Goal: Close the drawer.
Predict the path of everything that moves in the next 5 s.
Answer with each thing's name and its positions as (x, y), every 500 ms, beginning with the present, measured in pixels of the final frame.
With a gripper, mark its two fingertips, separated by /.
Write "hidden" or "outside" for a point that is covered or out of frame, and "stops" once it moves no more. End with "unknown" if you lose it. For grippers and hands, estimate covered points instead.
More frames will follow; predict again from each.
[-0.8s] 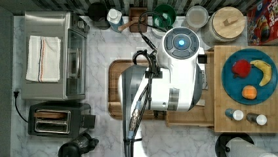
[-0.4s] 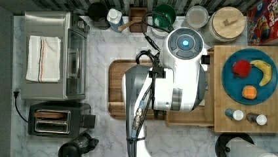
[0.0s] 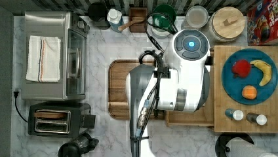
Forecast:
wooden drawer with black handle: (192, 88) (192, 88) (192, 88) (192, 88) (192, 88) (195, 88) (202, 88) (216, 88) (229, 88) (234, 88) (235, 88)
bag of potato chips: hidden (189, 78) (189, 78) (189, 78) (189, 78) (192, 78) (199, 78) hidden hidden hidden hidden
pale rectangular stick: (193, 101) (193, 101) (193, 101) (193, 101) (193, 101) (196, 101) (203, 101) hidden hidden hidden hidden
robot gripper: (174, 66)/(174, 69) (167, 69)/(167, 73) (144, 78)/(145, 82) (137, 82)/(139, 85) (140, 81)/(142, 83) (150, 80)/(152, 83) (163, 82)/(165, 84) (181, 81)/(183, 83) (198, 81)/(201, 82) (206, 78)/(208, 80) (207, 74)/(209, 76)

